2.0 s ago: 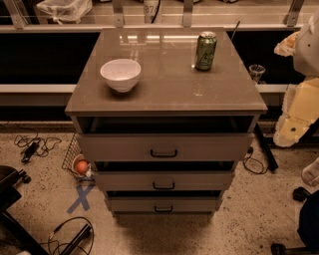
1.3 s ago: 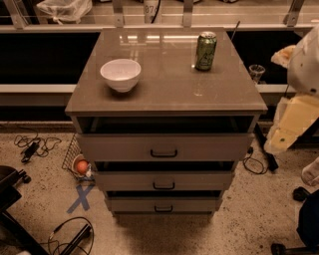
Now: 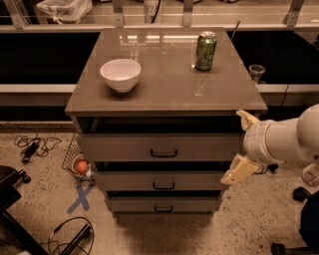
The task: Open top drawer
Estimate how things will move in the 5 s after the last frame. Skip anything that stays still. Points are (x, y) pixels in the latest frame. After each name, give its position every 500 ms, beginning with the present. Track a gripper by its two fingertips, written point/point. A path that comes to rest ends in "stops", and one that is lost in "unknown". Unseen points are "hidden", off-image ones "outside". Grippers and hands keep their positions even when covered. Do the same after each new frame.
grey top drawer: (164, 143) (164, 143) (164, 143) (164, 143) (164, 143) (164, 143) (164, 143) (164, 149) (164, 154) stops
robot gripper with yellow fingers: (238, 112)/(223, 182) (234, 112)/(218, 180) (227, 116)/(212, 183) (220, 120)/(206, 185) (212, 125)/(200, 187) (212, 124)/(201, 182) (207, 126)/(198, 171) (209, 140)/(204, 169) (211, 153)/(210, 167) stops

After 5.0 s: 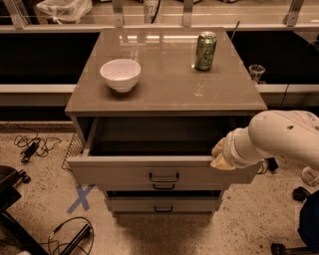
grey top drawer: (164, 154) (164, 156) (164, 157) (164, 162) stops
robot gripper with yellow fingers: (212, 152)/(211, 165) (214, 154)/(213, 167) (215, 156)/(215, 169) (219, 166)/(218, 179) (220, 170)/(219, 183) (222, 159)/(222, 167) (232, 138)/(231, 145) (229, 140)/(228, 148) (221, 145)/(220, 152) (213, 149)/(213, 155) (210, 149)/(210, 156)

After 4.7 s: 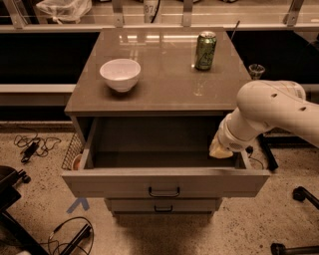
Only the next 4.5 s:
grey top drawer: (164, 161) (164, 161) (164, 161) (164, 161) (165, 165) (165, 170) (165, 174) (165, 179) stops
robot gripper with yellow fingers: (211, 149)/(210, 155) (210, 149)/(210, 156) (210, 149)/(209, 156) (209, 157)/(209, 163) (210, 163)/(209, 169) (212, 170)/(212, 177) (217, 182)/(217, 189) (217, 182)/(216, 189) (216, 181)/(215, 191) (216, 180)/(215, 193)

